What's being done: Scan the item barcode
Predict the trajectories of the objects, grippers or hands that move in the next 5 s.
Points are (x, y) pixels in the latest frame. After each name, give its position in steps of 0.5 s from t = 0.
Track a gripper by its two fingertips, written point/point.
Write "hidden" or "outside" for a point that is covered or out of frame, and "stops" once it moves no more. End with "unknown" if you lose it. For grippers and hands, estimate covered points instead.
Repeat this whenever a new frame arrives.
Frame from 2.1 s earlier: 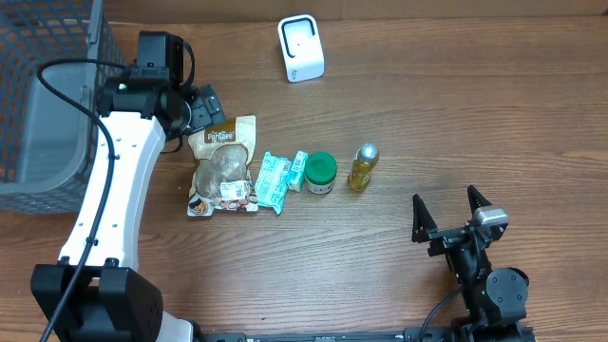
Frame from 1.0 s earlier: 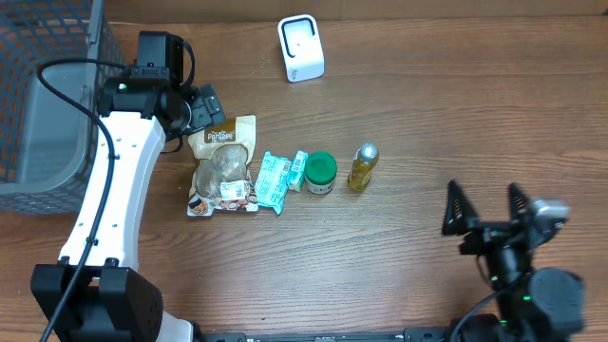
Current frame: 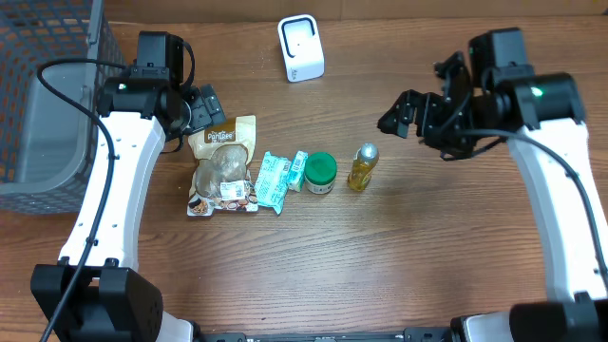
robot's right gripper: (385, 125)/(428, 140) (366, 123)/(402, 142) (382, 122)/(421, 151) (355, 130)/(398, 156) (353, 136)/(394, 161) (353, 143)/(394, 167) (354, 141)/(395, 165) (354, 140)/(395, 165) (356, 142)/(392, 164) (355, 148)/(390, 169) (358, 154)/(388, 171)

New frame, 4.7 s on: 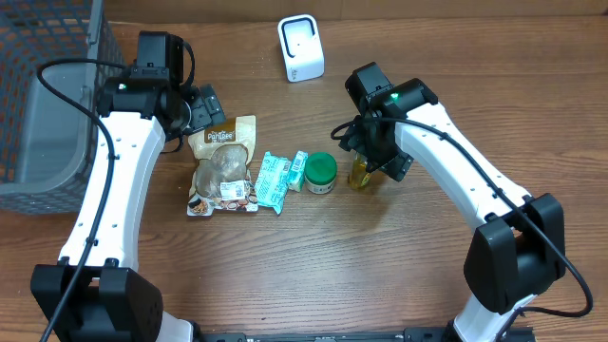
robot's right gripper: (356, 150)/(389, 170) (358, 154)/(388, 171) (357, 157)/(381, 169) (359, 158)/(378, 166) (359, 162)/(380, 165) (356, 160)/(381, 163) (347, 158)/(389, 164) stops

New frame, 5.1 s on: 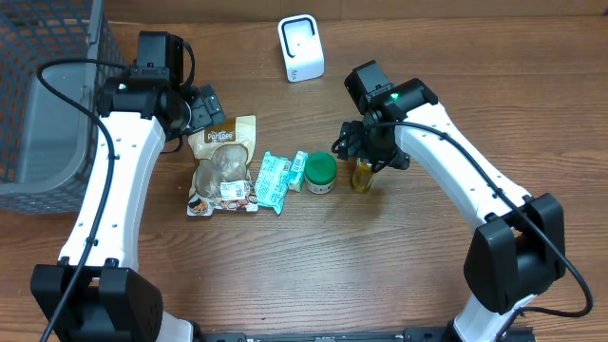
robot's right gripper: (349, 154)/(387, 161) (351, 154)/(387, 163) (357, 153)/(389, 164) (359, 154)/(389, 165) (360, 156)/(389, 167) (361, 156)/(384, 165) (359, 156)/(383, 165) (359, 160)/(384, 169) (361, 160)/(382, 168) (365, 163)/(381, 169) (363, 156)/(378, 162)

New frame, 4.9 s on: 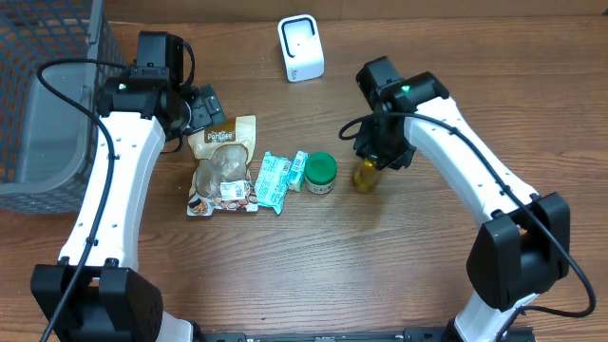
yellow bottle with silver cap: (371, 168) (357, 161) (327, 154) (322, 156) (323, 160) (323, 161) (323, 161) (325, 162) (327, 164) (331, 161) (334, 131)
robot's right gripper: (366, 156)/(382, 161) (357, 147)/(369, 152) (336, 141)/(342, 145) (336, 148)/(340, 152) (337, 148)/(340, 152) (337, 149)/(340, 153) (337, 149)/(341, 153) (337, 150)/(341, 154) (337, 151)/(342, 155) (341, 153)/(348, 155) (334, 121)/(346, 124)

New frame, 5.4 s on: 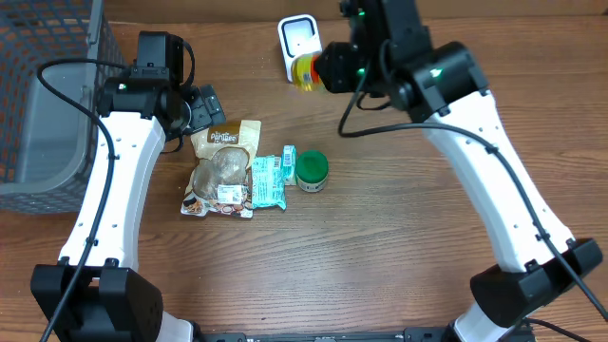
yellow bottle with silver cap: (318, 71) (299, 35) (293, 27) (296, 20) (298, 17) (299, 15) hidden hidden hidden hidden (448, 149)
robot's right gripper: (320, 65)/(336, 64) (299, 30)/(316, 26) (296, 41)/(309, 32) (294, 31)/(303, 21) (294, 13)/(303, 3) (294, 25)/(303, 16) (310, 27)/(321, 19) (434, 57)/(451, 58) (453, 113)/(468, 117) (448, 136)/(462, 140) (448, 136)/(462, 141)

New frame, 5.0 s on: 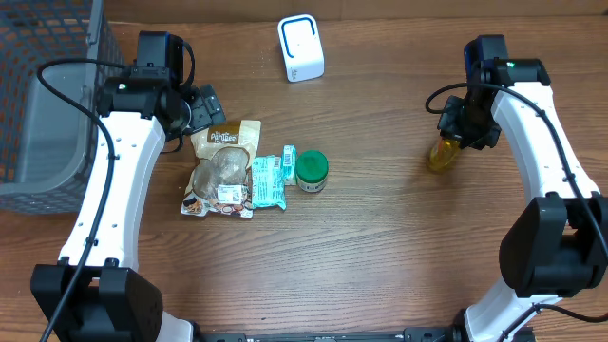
robot's right gripper: (448, 136)/(462, 141) (438, 136)/(466, 147) (433, 127)/(478, 144) (380, 100)/(427, 113) (309, 141)/(355, 146) (294, 160)/(338, 162) (294, 159)/(337, 160) (303, 158)/(347, 162) (307, 151)/(351, 157) (306, 150)/(350, 157) (302, 148)/(345, 156)

